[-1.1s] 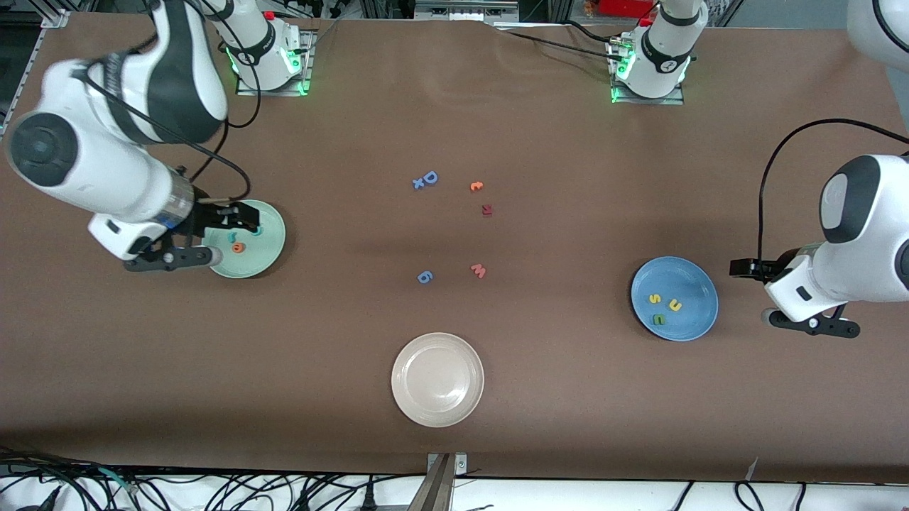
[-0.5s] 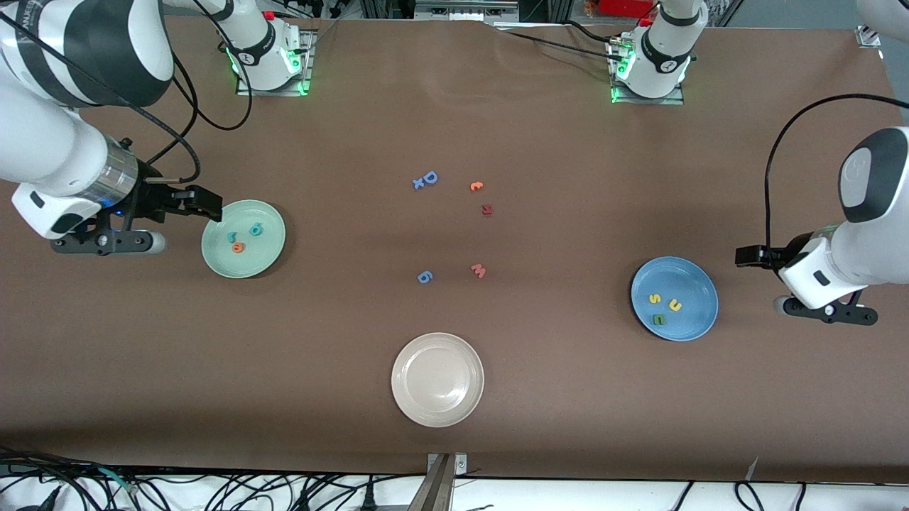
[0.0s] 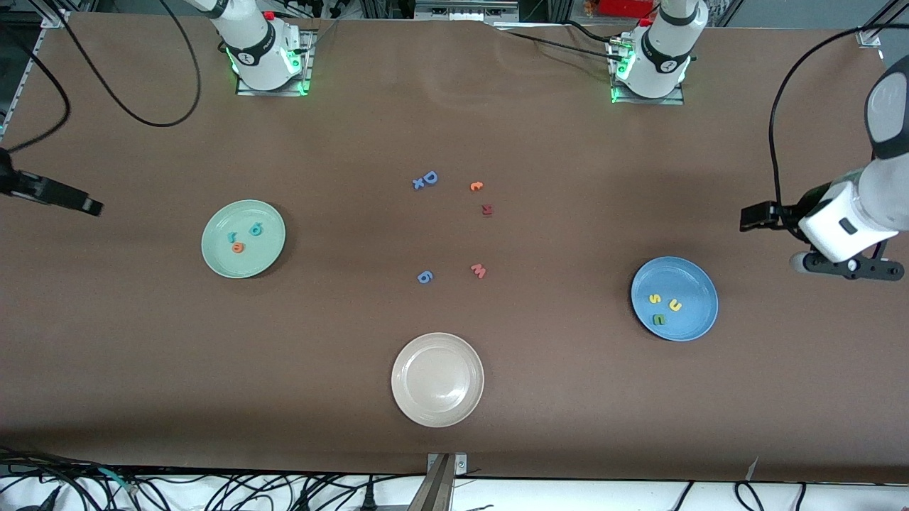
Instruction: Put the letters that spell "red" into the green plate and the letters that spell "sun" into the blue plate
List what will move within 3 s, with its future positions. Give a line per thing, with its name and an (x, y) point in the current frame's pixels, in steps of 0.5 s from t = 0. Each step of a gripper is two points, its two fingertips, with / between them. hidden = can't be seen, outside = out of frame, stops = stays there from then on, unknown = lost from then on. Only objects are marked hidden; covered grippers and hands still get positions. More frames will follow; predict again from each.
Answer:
robot's left gripper: (743, 226)/(795, 232) (755, 194)/(812, 201) stops
robot's right gripper: (58, 200)/(103, 211) (54, 176)/(107, 182) (52, 156)/(105, 162) (59, 154)/(112, 160) stops

